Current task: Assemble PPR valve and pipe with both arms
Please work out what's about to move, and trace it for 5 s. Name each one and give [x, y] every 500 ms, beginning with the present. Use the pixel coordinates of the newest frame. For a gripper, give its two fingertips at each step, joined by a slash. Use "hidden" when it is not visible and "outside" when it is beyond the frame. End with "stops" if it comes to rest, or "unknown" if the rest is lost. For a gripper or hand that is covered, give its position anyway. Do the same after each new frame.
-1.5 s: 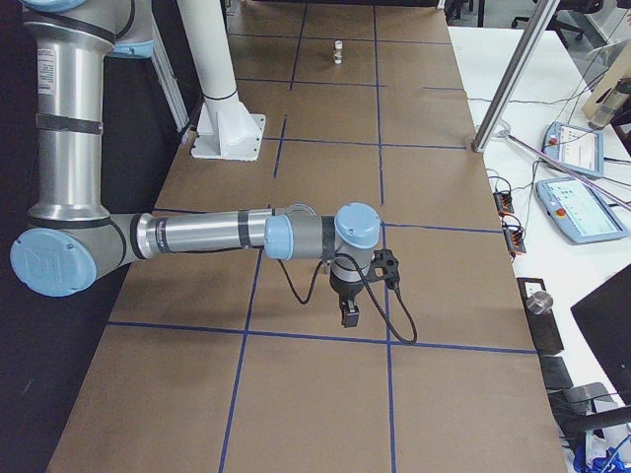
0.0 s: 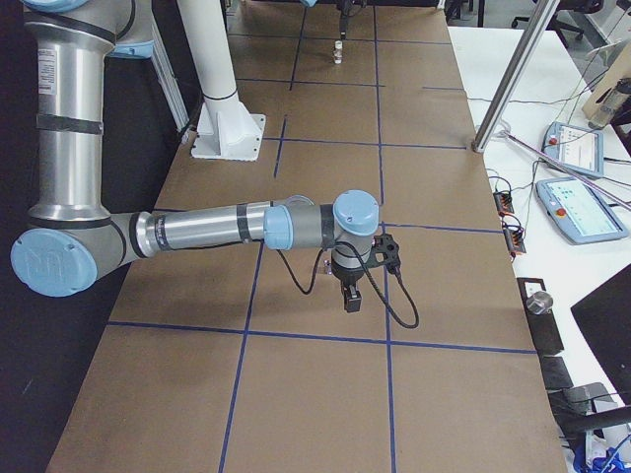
white PPR valve: [338, 52] [338, 52] [338, 52] [338, 52] [341, 61] [343, 71] [346, 85] [349, 112] [349, 126] [347, 130] [345, 133]
robot's left gripper: [352, 28]/[350, 37] [348, 33]/[345, 42] [347, 35]/[343, 45] [346, 40]/[344, 45] [347, 40]/[346, 43] [351, 48]/[352, 51] [346, 74]/[349, 78] [348, 102]/[353, 106] [350, 119]/[354, 124] [346, 122]/[351, 127] [344, 119]/[353, 128]

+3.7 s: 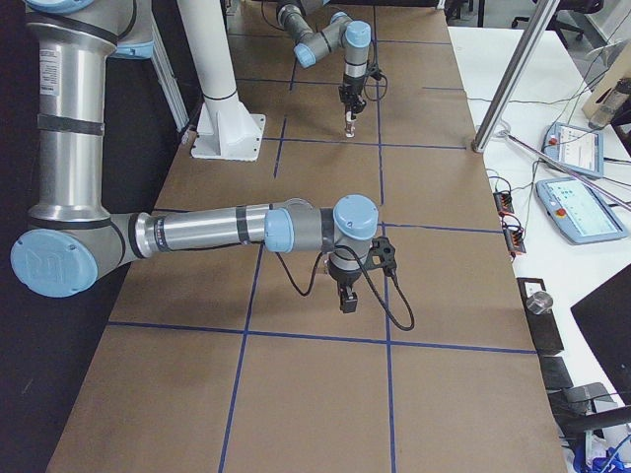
robot's left gripper: [351, 112]/[356, 117] [348, 121]/[352, 126] [346, 122]/[351, 127] [344, 115]/[354, 127] [341, 95]/[345, 108] [344, 66]/[340, 78] [357, 26]/[351, 37] outside/[351, 7] stops
robot's right gripper: [337, 275]/[344, 307] [337, 275]/[344, 307] [337, 275]/[344, 307] [336, 275]/[344, 307] [337, 275]/[344, 307] [337, 274]/[345, 306] [342, 265]/[350, 296] [345, 225]/[350, 253] [335, 213]/[339, 238] [336, 242]/[341, 267] [329, 249]/[335, 274]

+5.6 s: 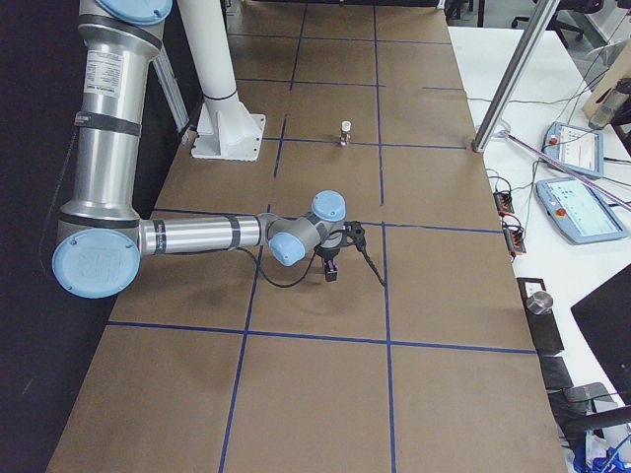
small metal pipe fitting: [330, 267] [331, 267] [338, 240] [347, 200] [349, 169] [347, 145] [344, 121] [345, 111] [347, 111] stops
robot's right gripper: [323, 254]/[329, 278] [326, 262]/[328, 272] [330, 249]/[332, 257] [345, 203]/[346, 211] [343, 146]/[343, 152] [332, 116]/[332, 122] [337, 106]/[337, 112] [340, 107]/[341, 112] [342, 106]/[344, 110] [345, 109]/[347, 113] [347, 111]/[349, 115]

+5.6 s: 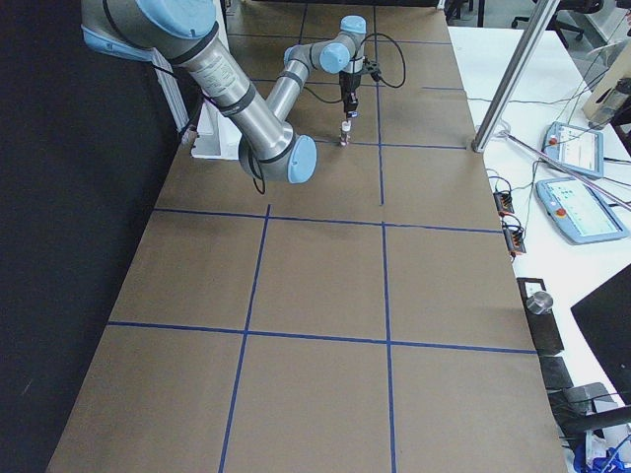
robot's right gripper: [346, 113]/[348, 117] [346, 114]/[348, 119] [344, 115]/[346, 119] [343, 116]/[345, 121] [342, 119]/[344, 123] [342, 120]/[344, 124] [342, 120]/[344, 124] [341, 120]/[343, 124] [339, 116]/[344, 126] [340, 111]/[347, 124] [358, 108]/[364, 123]

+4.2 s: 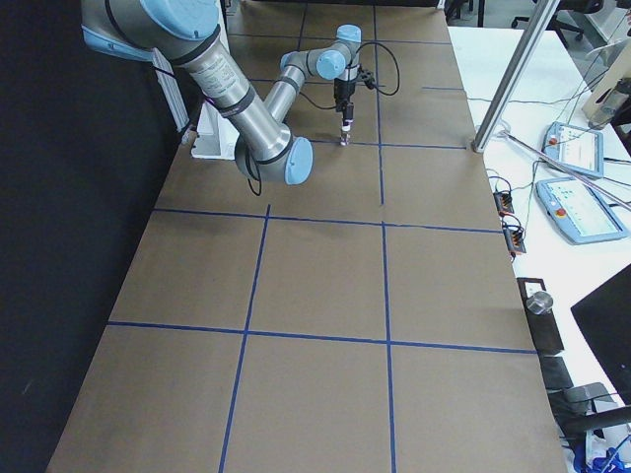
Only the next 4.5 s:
robot's left gripper: outside/[350, 1] outside/[350, 1] outside/[350, 1] outside/[351, 1] outside outside outside outside stops
robot's right gripper: [338, 113]/[345, 126] [348, 110]/[354, 124] [363, 115]/[370, 130] [374, 147]/[385, 165] [369, 192]/[385, 211] [350, 252]/[365, 278] [317, 296]/[326, 329] [311, 299]/[319, 332] stops

